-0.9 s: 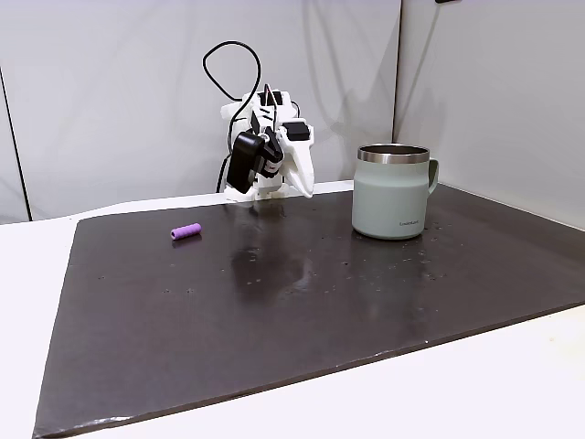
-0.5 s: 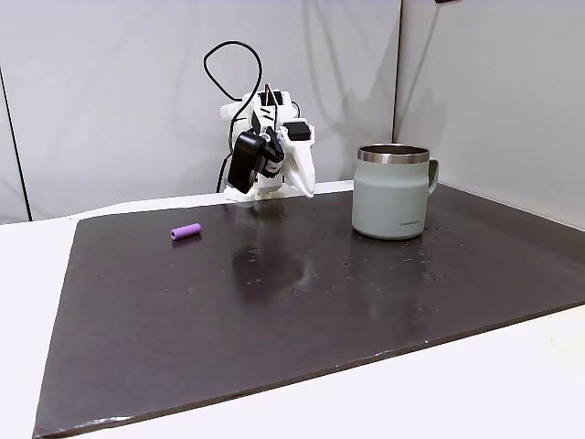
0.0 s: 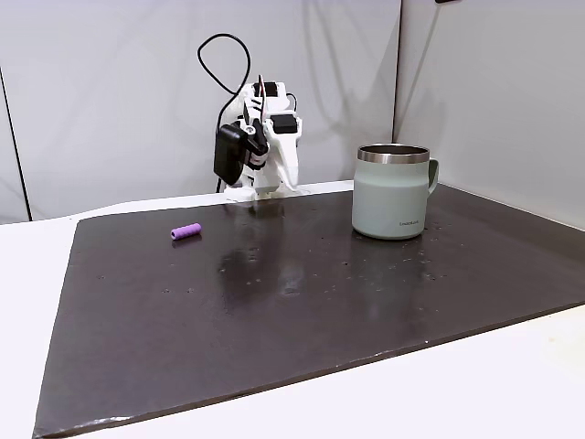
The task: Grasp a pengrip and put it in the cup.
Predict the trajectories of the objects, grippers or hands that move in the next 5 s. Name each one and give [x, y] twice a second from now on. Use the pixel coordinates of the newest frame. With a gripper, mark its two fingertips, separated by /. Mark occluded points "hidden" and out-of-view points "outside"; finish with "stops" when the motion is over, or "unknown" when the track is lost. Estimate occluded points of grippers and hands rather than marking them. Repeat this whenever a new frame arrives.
purple pen grip: [186, 231] [186, 231] [186, 231] [186, 231] [186, 231] [184, 231] [190, 210] [247, 160] [346, 128] hidden hidden
white robot gripper: [294, 189]/[292, 188] [250, 192]/[250, 189] [198, 224]/[198, 219] [197, 218]/[193, 213] [190, 226]/[182, 218] [190, 234]/[184, 228] [196, 214]/[191, 209] [252, 163]/[250, 159] [353, 130]/[346, 127] [389, 120]/[366, 126] [425, 111]/[385, 126]

